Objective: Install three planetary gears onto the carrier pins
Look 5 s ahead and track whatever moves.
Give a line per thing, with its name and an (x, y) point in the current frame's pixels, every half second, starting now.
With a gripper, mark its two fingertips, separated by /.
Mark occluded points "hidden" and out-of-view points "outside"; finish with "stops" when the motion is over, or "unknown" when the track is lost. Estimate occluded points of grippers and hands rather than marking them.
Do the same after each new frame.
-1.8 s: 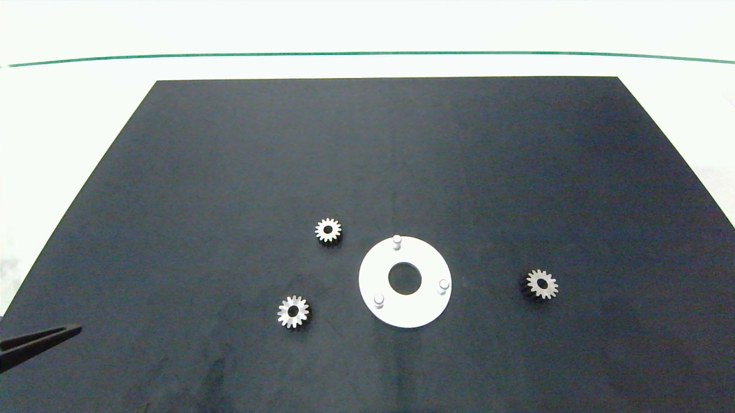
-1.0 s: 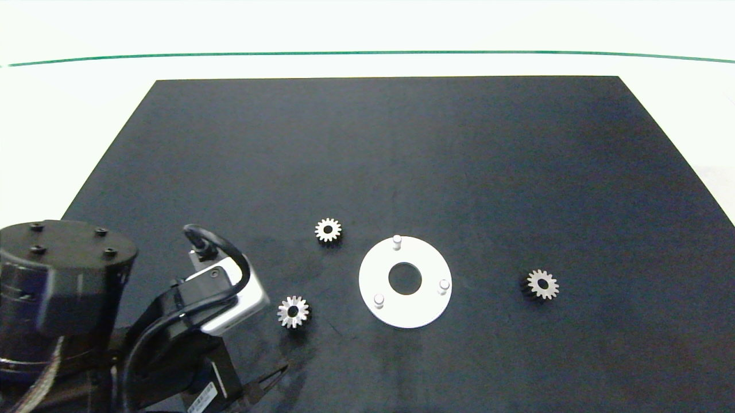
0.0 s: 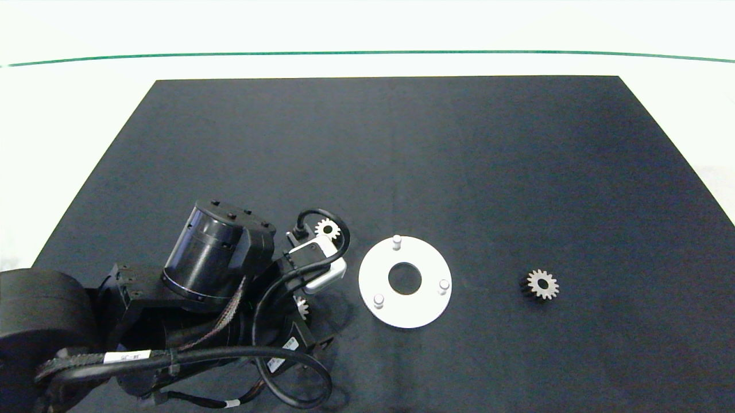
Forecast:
small silver gear: (294, 312) (294, 312) (294, 312) (294, 312) (294, 312) (295, 313) (298, 313) (319, 312) (357, 304) (382, 307) (388, 309)
robot's left gripper: (294, 273)/(329, 337) (283, 282)/(311, 335) (282, 293)/(305, 337) (288, 295)/(306, 328) (294, 301)/(307, 325) (296, 307)/(304, 321) (298, 311)/(302, 318) (320, 301)/(324, 309) (361, 286)/(366, 293) (386, 296)/(390, 304) (388, 296)/(393, 303)

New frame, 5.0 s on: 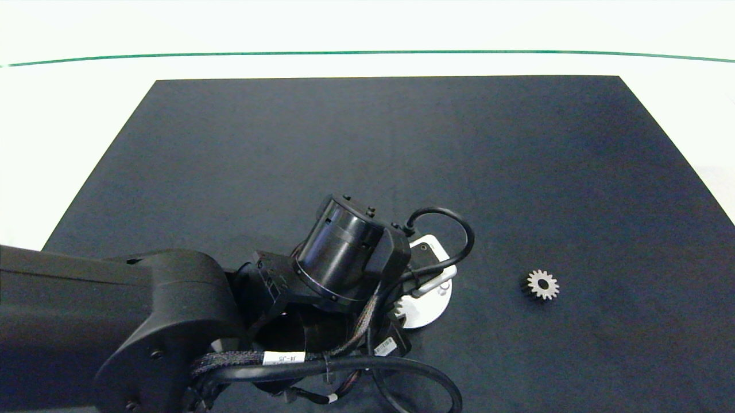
robot's left gripper: (388, 296)/(393, 303) (384, 293)/(388, 301) (384, 293)/(388, 301) (386, 286)/(390, 293) (386, 283)/(390, 290) (384, 281)/(391, 293) (369, 258)/(407, 323) (356, 224)/(399, 286) (328, 207)/(370, 258) (321, 207)/(360, 253) (311, 209)/(348, 251)

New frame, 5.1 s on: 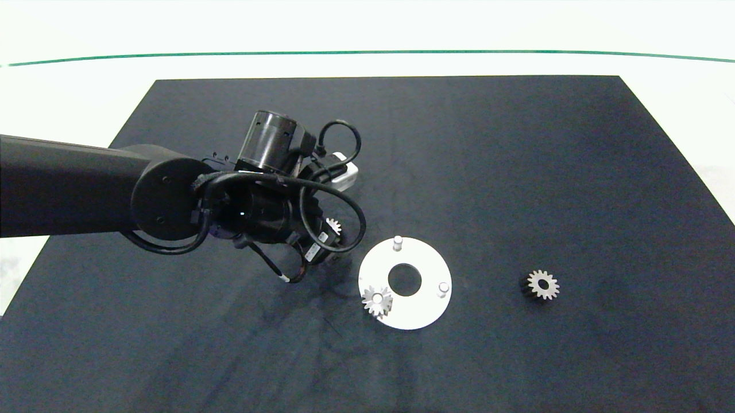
small silver gear: (328, 232) (328, 232) (328, 232) (328, 232) (328, 230) (327, 229) (329, 229) (341, 231) (372, 231) (389, 235) (402, 235)
robot's left gripper: (308, 210)/(344, 251) (306, 213)/(336, 248) (311, 216)/(336, 244) (315, 219)/(335, 241) (318, 225)/(332, 240) (321, 229)/(329, 238) (323, 230)/(326, 234) (335, 234)/(337, 236) (365, 234)/(367, 235) (385, 237)/(386, 239) (396, 239)/(398, 241)

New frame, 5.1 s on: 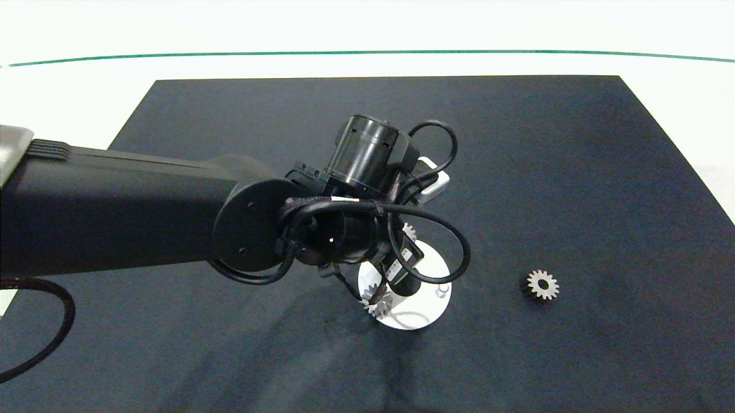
robot's left gripper: (398, 238)/(399, 240) (397, 237)/(399, 238) (396, 238)/(398, 239) (396, 237)/(398, 239) (385, 226)/(410, 255) (378, 216)/(420, 264) (352, 217)/(399, 269) (136, 181)/(214, 239) outside outside outside

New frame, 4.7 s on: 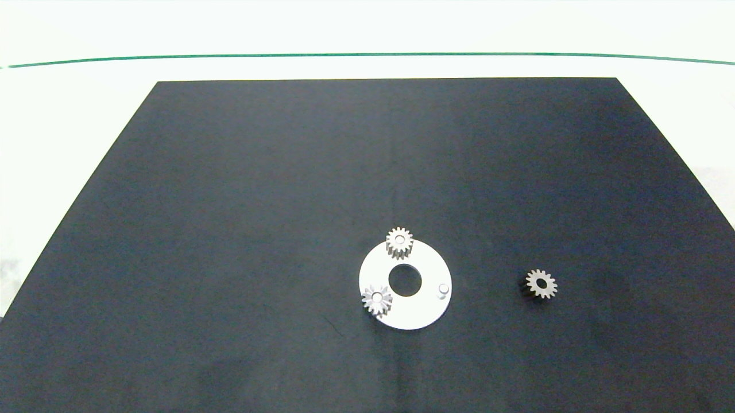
robot's right gripper: outside outside outside (651, 322)/(722, 299) (583, 298)/(645, 275) (547, 297)/(604, 274) (524, 292)/(577, 270) (512, 286)/(564, 264) (514, 284)/(558, 265) (516, 285)/(551, 269) (521, 288)/(548, 276)

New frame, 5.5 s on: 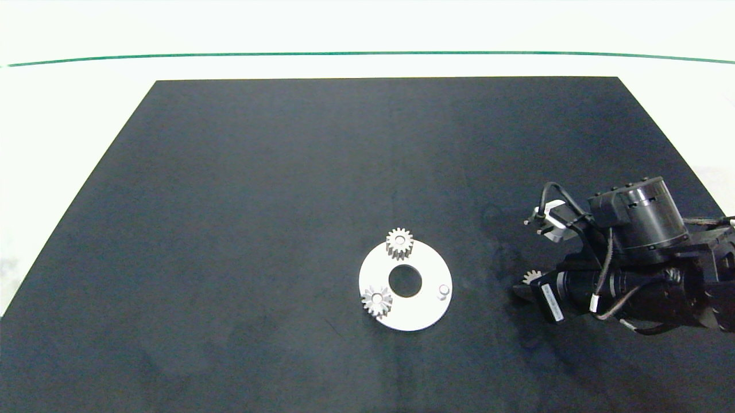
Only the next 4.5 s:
small silver gear: (535, 286) (535, 286) (537, 288) (532, 282) (501, 272) (472, 278) (458, 279) (450, 284) stops
robot's right gripper: (523, 285)/(541, 277) (526, 284)/(537, 279) (529, 283)/(534, 281) (532, 274)/(537, 271) (499, 266)/(504, 263) (466, 269)/(470, 265) (455, 274)/(459, 270) (447, 279)/(451, 276) stops

